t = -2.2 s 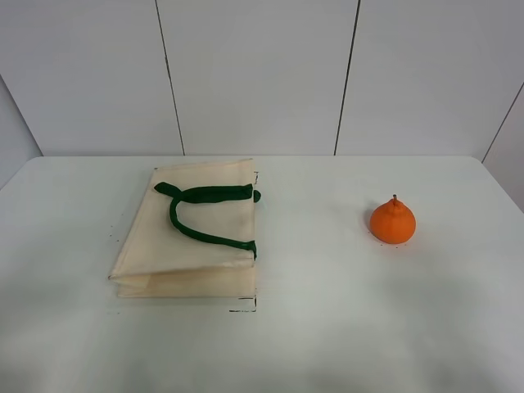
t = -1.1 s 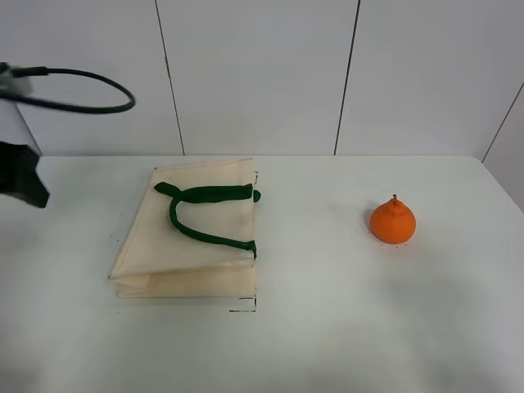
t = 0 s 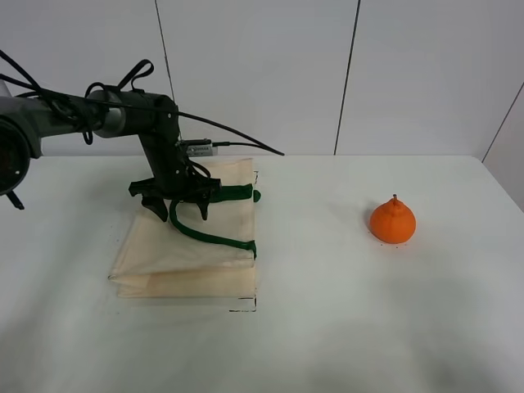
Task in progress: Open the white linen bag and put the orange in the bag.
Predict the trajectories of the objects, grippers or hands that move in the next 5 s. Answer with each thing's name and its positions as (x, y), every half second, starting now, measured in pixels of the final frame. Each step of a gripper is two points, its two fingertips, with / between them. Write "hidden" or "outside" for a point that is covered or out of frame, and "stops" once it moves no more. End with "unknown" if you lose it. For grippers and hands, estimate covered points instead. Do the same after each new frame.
white linen bag with green handles: (191, 231) (191, 231) (192, 231) (192, 231) (192, 228) (194, 220) (201, 209) (206, 208) stops
orange: (392, 222) (392, 222) (392, 222) (392, 222) (392, 222) (392, 222) (392, 222) (392, 222) (390, 211) (383, 178) (279, 115)
left gripper: (165, 221)/(205, 219) (162, 217)/(202, 217) (171, 224)/(190, 223) (176, 217)/(180, 216) (177, 157)/(182, 157) (177, 88)/(182, 89) (165, 57)/(170, 57) (165, 57)/(170, 57) (165, 57)/(170, 57) (165, 57)/(170, 57) (161, 49)/(166, 49)
right gripper: outside outside outside outside outside outside (451, 213)/(503, 215) (383, 196)/(434, 194) (373, 210)/(414, 208) (381, 175)/(399, 168) (278, 111)/(300, 105)

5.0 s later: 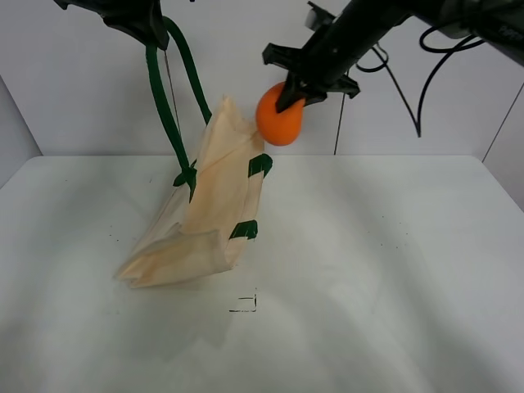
white linen bag with green handles: (203, 205) (203, 206) (205, 209) (208, 210) (208, 210) (208, 210) (208, 210) (208, 210) (208, 210) (209, 214) (211, 232)
orange: (279, 115) (223, 165) (210, 206) (203, 222) (203, 222) (203, 222) (203, 222) (203, 222) (203, 222) (203, 222) hidden
left gripper: (161, 49)/(166, 49) (161, 49)/(166, 49) (161, 49)/(166, 49) (161, 50)/(166, 50) (161, 50)/(166, 50) (161, 50)/(166, 50) (161, 50)/(166, 50) (161, 50)/(166, 50) (161, 50)/(166, 50) (169, 65)/(174, 65) (206, 140)/(210, 140)
right gripper: (278, 111)/(300, 105) (214, 157)/(244, 155) (223, 174)/(268, 172) (299, 163)/(347, 154) (354, 154)/(401, 152) (402, 181)/(461, 178) (464, 257)/(511, 254) (512, 336)/(522, 336) outside outside outside

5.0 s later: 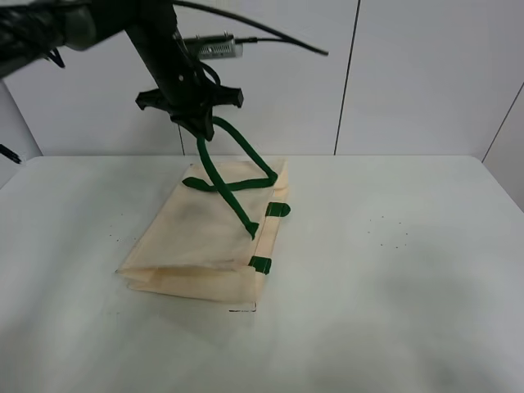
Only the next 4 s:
left gripper: (206, 140)/(210, 140) (187, 168)/(220, 170) (126, 164)/(161, 165) (92, 164)/(127, 162) (48, 209)/(91, 207) (3, 283)/(32, 282) outside outside outside

